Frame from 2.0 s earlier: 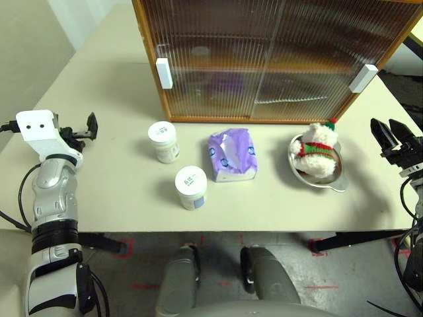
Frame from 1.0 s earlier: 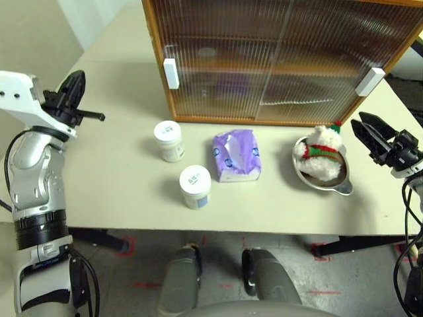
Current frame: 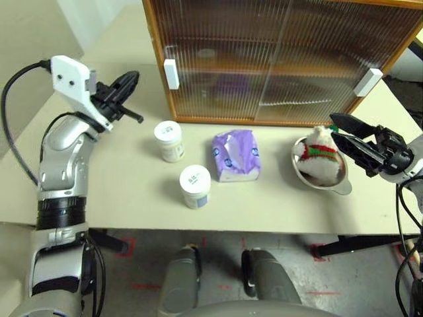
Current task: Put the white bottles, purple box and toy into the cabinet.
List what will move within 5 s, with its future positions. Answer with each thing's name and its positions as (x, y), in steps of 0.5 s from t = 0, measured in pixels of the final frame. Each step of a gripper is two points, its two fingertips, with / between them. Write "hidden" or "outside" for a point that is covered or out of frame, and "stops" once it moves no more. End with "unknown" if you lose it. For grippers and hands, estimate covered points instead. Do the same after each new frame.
ribbed glass sliding door: (220, 59) (220, 61) (220, 67) (223, 69) (226, 69) (229, 69) (232, 69) (251, 69) (270, 69) (283, 69) (297, 69)
white bottle: (169, 141) (169, 141) (171, 145) (162, 149) stops
white bottle: (196, 187) (196, 187) (196, 188) (188, 190) (189, 190) (190, 189) (189, 190) stops
purple tissue pack: (237, 156) (237, 156) (235, 159) (227, 159) stops
left gripper: (137, 71)/(137, 76) (153, 77)/(153, 81) (157, 73)/(157, 77) (169, 74)/(169, 79) (172, 73)/(172, 78) (167, 79)/(167, 83) (178, 78)/(178, 82) (195, 80)/(195, 84) (213, 79)/(213, 83) (226, 78)/(226, 82) (241, 81)/(241, 85)
right gripper: (329, 114)/(330, 133) (317, 114)/(318, 135) (323, 118)/(323, 137) (328, 121)/(327, 139) (328, 121)/(326, 139) (321, 118)/(321, 137) (318, 122)/(317, 140) (315, 122)/(314, 139) (315, 122)/(313, 139) (313, 120)/(311, 137) (313, 127)/(315, 145)

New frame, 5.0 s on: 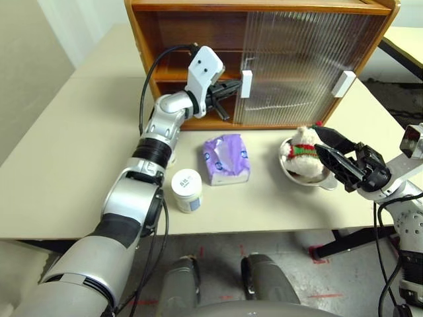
ribbed glass sliding door: (297, 69) (293, 69) (312, 72) (313, 73) (313, 72) (314, 71) (315, 71) (315, 72) (310, 70) (303, 68) (297, 67)
white bottle: (162, 149) (157, 151) (174, 145) (175, 144) (174, 145) (174, 145) (175, 143) (180, 133) (190, 105) (195, 101) (194, 101)
white bottle: (187, 191) (184, 192) (198, 185) (198, 185) (197, 187) (197, 187) (198, 187) (198, 186) (194, 190) (189, 192) (185, 193)
purple tissue pack: (227, 160) (223, 160) (237, 158) (237, 158) (237, 159) (237, 159) (238, 159) (239, 159) (234, 160) (229, 161) (226, 161)
left gripper: (241, 81)/(241, 85) (159, 60)/(176, 77) (126, 116)/(150, 128) (133, 137)/(156, 150) (146, 146)/(166, 160) (156, 147)/(175, 162) (168, 145)/(184, 158) (177, 134)/(191, 146) (184, 108)/(201, 118) (187, 106)/(205, 113) (185, 106)/(203, 113)
right gripper: (313, 127)/(315, 145) (313, 117)/(313, 133) (314, 115)/(313, 131) (310, 118)/(309, 134) (311, 116)/(309, 134) (310, 117)/(308, 134) (308, 117)/(306, 135) (305, 115)/(303, 134) (298, 114)/(292, 134) (295, 116)/(287, 135) (295, 117)/(287, 137)

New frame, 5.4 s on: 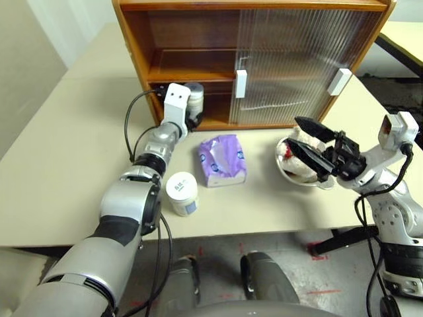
ribbed glass sliding door: (293, 67) (280, 65) (279, 66) (282, 67) (283, 67) (289, 68) (292, 68) (293, 69) (293, 69) (283, 68) (273, 67)
white bottle: (182, 193) (176, 196) (175, 195) (176, 193) (176, 193) (182, 190) (184, 189) (184, 188) (184, 188) (178, 192) (172, 195)
purple tissue pack: (223, 160) (214, 161) (214, 161) (216, 160) (216, 160) (221, 159) (223, 158) (223, 158) (223, 158) (217, 159) (210, 160)
left gripper: (184, 106)/(202, 113) (179, 106)/(208, 114) (177, 106)/(205, 113) (171, 105)/(198, 112) (169, 107)/(198, 114) (173, 109)/(183, 111) (178, 107)/(182, 108) (182, 103)/(186, 106) (186, 100)/(190, 104) (192, 100)/(196, 104) (197, 100)/(201, 104)
right gripper: (295, 118)/(286, 138) (293, 122)/(286, 142) (289, 120)/(283, 139) (289, 120)/(283, 139) (288, 120)/(283, 138) (286, 118)/(281, 137) (285, 119)/(280, 138) (286, 120)/(280, 139) (286, 120)/(281, 139) (290, 121)/(284, 141) (294, 123)/(287, 142)

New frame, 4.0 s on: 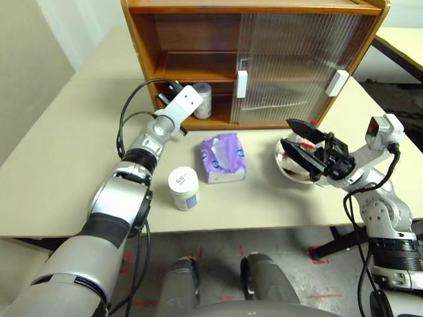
ribbed glass sliding door: (293, 69) (283, 68) (273, 67) (262, 65) (262, 65) (284, 69) (302, 71) (309, 71) (309, 71) (305, 72) (303, 71)
white bottle: (202, 101) (201, 100) (200, 99) (198, 98) (197, 98) (216, 97) (232, 96) (237, 96) (237, 96) (235, 96) (232, 96)
white bottle: (184, 188) (178, 192) (172, 195) (165, 197) (164, 197) (178, 191) (190, 187) (194, 186) (194, 186) (193, 185) (179, 148)
purple tissue pack: (223, 158) (217, 159) (210, 160) (203, 160) (203, 160) (217, 159) (229, 158) (234, 158) (234, 158) (232, 159) (230, 159)
left gripper: (186, 100)/(190, 104) (192, 100)/(196, 104) (197, 100)/(201, 104) (201, 100)/(205, 104) (173, 104)/(187, 115) (154, 127)/(167, 148) (154, 163)/(162, 192) (173, 183)/(178, 215) (191, 180)/(196, 211) (196, 183)/(201, 206) (180, 149)/(193, 165)
right gripper: (286, 120)/(281, 139) (290, 121)/(284, 141) (294, 123)/(287, 142) (299, 124)/(290, 142) (296, 125)/(289, 143) (285, 129)/(282, 151) (279, 130)/(277, 153) (279, 127)/(277, 150) (282, 127)/(280, 149) (286, 127)/(283, 150) (284, 130)/(281, 152)

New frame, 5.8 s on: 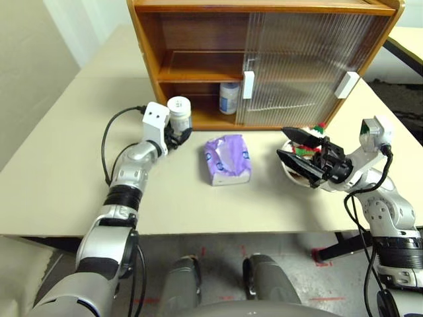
ribbed glass sliding door: (300, 70) (301, 69) (298, 66) (297, 63) (295, 61) (293, 59) (293, 59) (293, 59) (294, 61) (297, 64) (294, 66)
white bottle: (229, 96) (229, 95) (226, 94) (224, 92) (222, 91) (219, 90) (219, 90) (219, 90) (222, 91) stops
white bottle: (180, 117) (187, 110) (190, 104) (192, 99) (193, 97) (191, 96) (191, 97) (196, 97) (198, 97) (202, 99) (200, 100)
left gripper: (174, 120)/(192, 128) (180, 114)/(198, 121) (182, 108)/(200, 115) (183, 104)/(201, 111) (184, 102)/(202, 109) (181, 100)/(203, 107) (176, 100)/(206, 107) (180, 106)/(208, 113) (193, 124)/(201, 131) (212, 146)/(205, 153) (210, 152)/(206, 159)
right gripper: (282, 129)/(276, 150) (282, 131)/(277, 152) (284, 132)/(278, 153) (287, 134)/(280, 155) (290, 137)/(284, 157) (288, 138)/(282, 159) (286, 140)/(280, 161) (283, 136)/(278, 157) (282, 132)/(278, 154) stops

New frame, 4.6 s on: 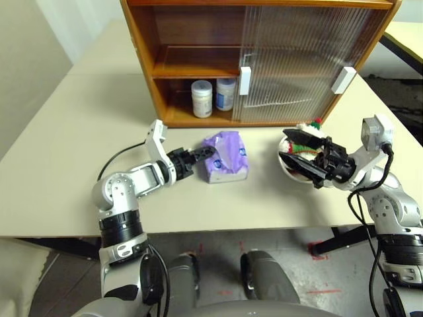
purple tissue pack: (225, 157) (221, 155) (206, 142) (191, 130) (185, 116) (189, 87) (191, 56) (189, 46) (196, 53) (197, 56) (188, 54)
left gripper: (216, 149)/(208, 157) (209, 153)/(206, 159) (192, 143)/(190, 149) (177, 132)/(176, 137) (171, 119)/(170, 125) (174, 92)/(173, 98) (176, 62)/(177, 68) (176, 54)/(178, 60) (185, 69)/(185, 75) (197, 72)/(196, 77) (201, 66)/(200, 70)
right gripper: (282, 130)/(278, 153) (284, 131)/(280, 152) (284, 127)/(279, 149) (279, 126)/(275, 147) (276, 126)/(272, 147) (275, 127)/(270, 148) (273, 131)/(268, 151) stops

